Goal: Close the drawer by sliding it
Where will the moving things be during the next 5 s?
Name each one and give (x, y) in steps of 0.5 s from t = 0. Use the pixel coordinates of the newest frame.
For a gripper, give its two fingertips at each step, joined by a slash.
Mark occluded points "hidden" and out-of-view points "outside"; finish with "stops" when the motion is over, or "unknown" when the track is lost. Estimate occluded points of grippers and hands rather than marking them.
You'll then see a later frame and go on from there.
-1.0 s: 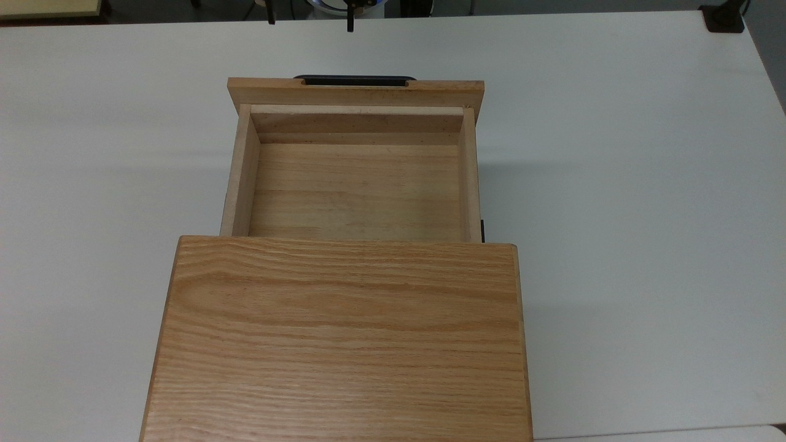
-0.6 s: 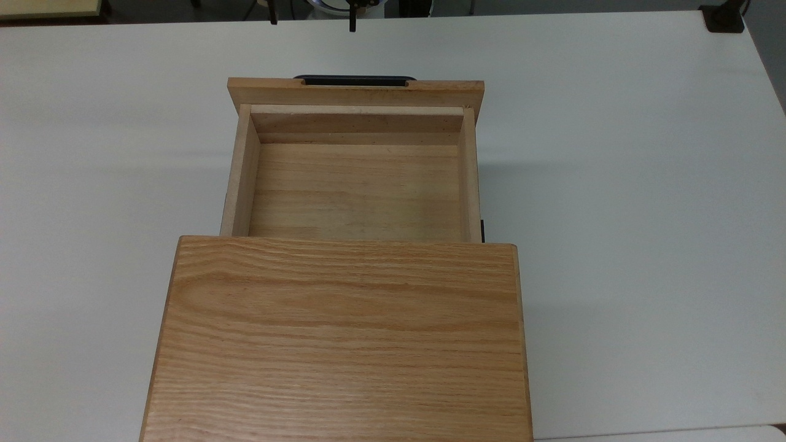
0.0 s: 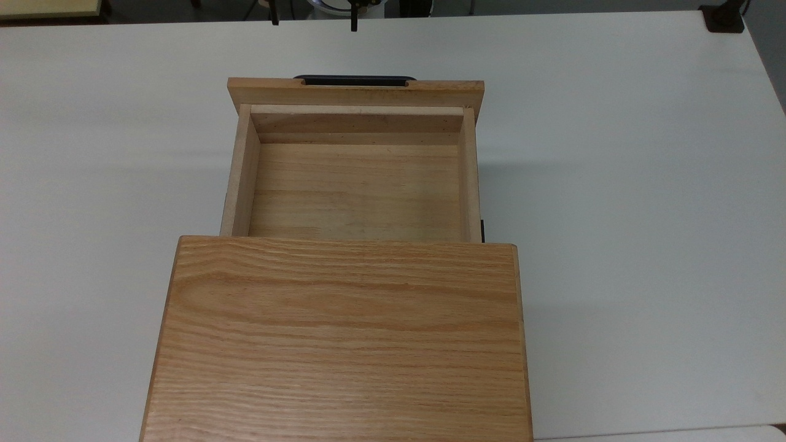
wooden drawer with black handle: (355, 176) (355, 176) (355, 176) (354, 186) (351, 230) (348, 283) (345, 334) (344, 349) stops
gripper: (280, 21)/(351, 27) (287, 28)/(353, 21) (340, 66)/(374, 61) (366, 87)/(366, 87) (366, 131)/(366, 131) (355, 189)/(355, 189) (342, 230)/(342, 230) (334, 233)/(337, 233) (300, 131)/(352, 146) (300, 3)/(368, 23) (304, 11)/(374, 20)

